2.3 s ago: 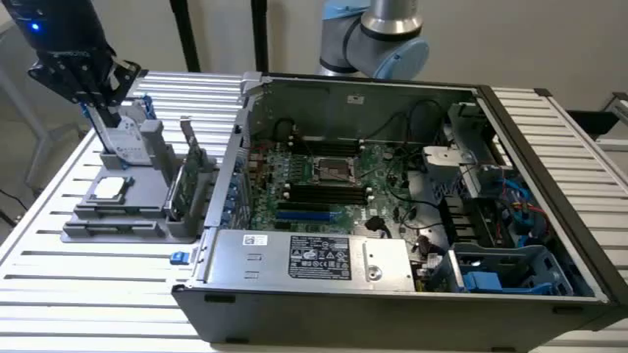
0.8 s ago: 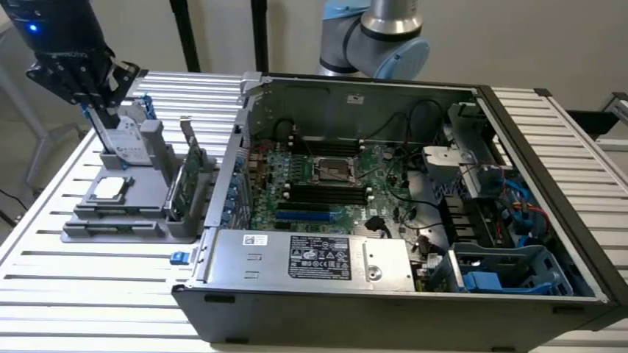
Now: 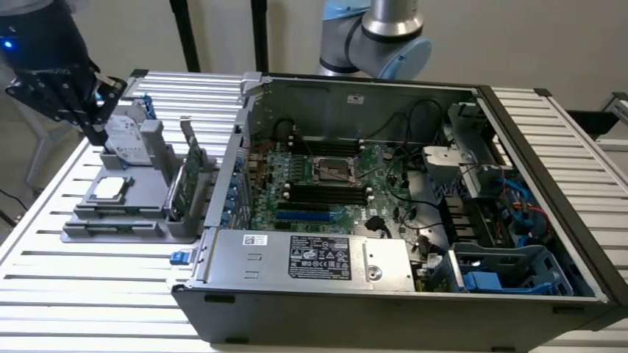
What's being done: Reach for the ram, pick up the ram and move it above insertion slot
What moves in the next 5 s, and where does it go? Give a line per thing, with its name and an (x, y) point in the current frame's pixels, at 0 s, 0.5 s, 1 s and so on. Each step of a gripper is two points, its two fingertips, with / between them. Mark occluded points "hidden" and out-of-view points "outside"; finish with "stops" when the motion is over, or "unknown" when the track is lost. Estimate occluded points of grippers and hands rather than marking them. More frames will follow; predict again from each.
gripper: (104, 141)/(103, 141) (96, 152)/(96, 152) (91, 160)/(91, 160) (90, 160)/(89, 160) stops

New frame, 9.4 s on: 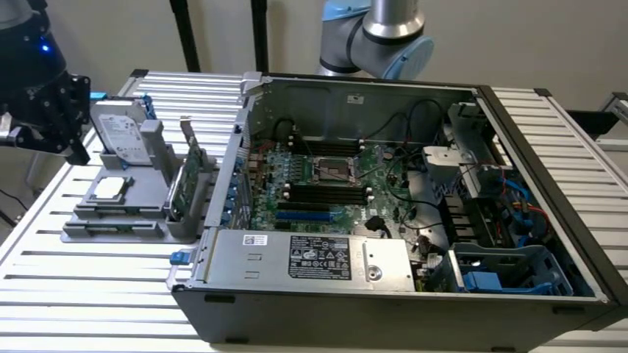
gripper: (82, 163)/(82, 163) (82, 163)/(82, 164) (82, 164)/(82, 164) (84, 164)/(84, 164) (86, 164)/(85, 165) (89, 157)/(82, 172) (91, 159)/(83, 177) (89, 163)/(80, 181) (85, 168)/(77, 186) (87, 172)/(78, 190) (90, 177)/(81, 195)

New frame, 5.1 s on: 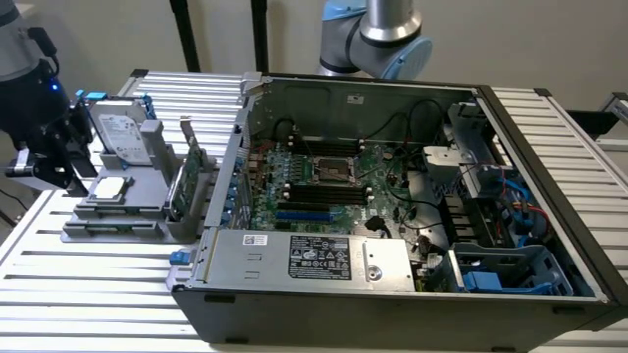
gripper: (90, 178)/(82, 196) (93, 182)/(85, 200) (96, 186)/(88, 204) (99, 190)/(91, 208) (101, 194)/(93, 212) (103, 199)/(96, 216) (105, 203)/(98, 220) (108, 206)/(101, 224) (110, 210)/(103, 228) (112, 213)/(106, 231) (115, 217)/(108, 234)

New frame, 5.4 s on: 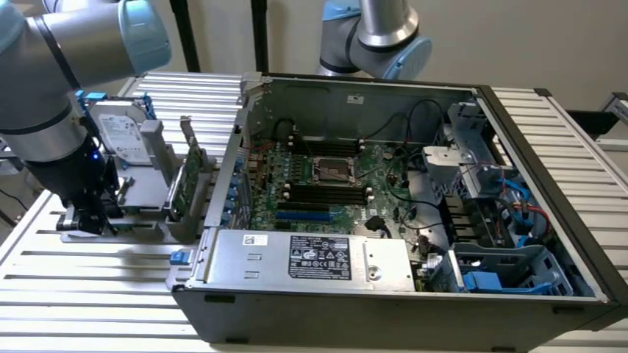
green RAM stick: (114, 228) (114, 228) (114, 228) (114, 228) (113, 227) (112, 226) (112, 224) (111, 223) (105, 214) (100, 206) (94, 197)
gripper: (117, 219)/(110, 237) (119, 221)/(113, 238) (120, 220)/(114, 237) (119, 223)/(115, 235) (117, 228)/(117, 230) (117, 228)/(117, 230) (118, 227)/(117, 229) (115, 223)/(115, 225) (110, 216)/(110, 218) (105, 208)/(104, 210) (99, 200)/(98, 202)

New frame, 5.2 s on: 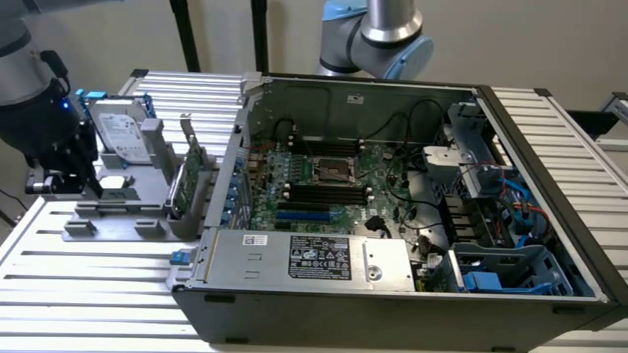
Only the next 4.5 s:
green RAM stick: (92, 194) (98, 184) (103, 173) (111, 161) (124, 150) (138, 142) (156, 136) (175, 133) (194, 132) (214, 131)
gripper: (97, 196)/(96, 198) (101, 186)/(100, 188) (111, 175)/(110, 178) (123, 164)/(122, 166) (135, 152)/(134, 154) (150, 142)/(149, 144) (167, 138)/(167, 140) (186, 135)/(186, 137) (206, 134)/(205, 136) (225, 133)/(225, 135)

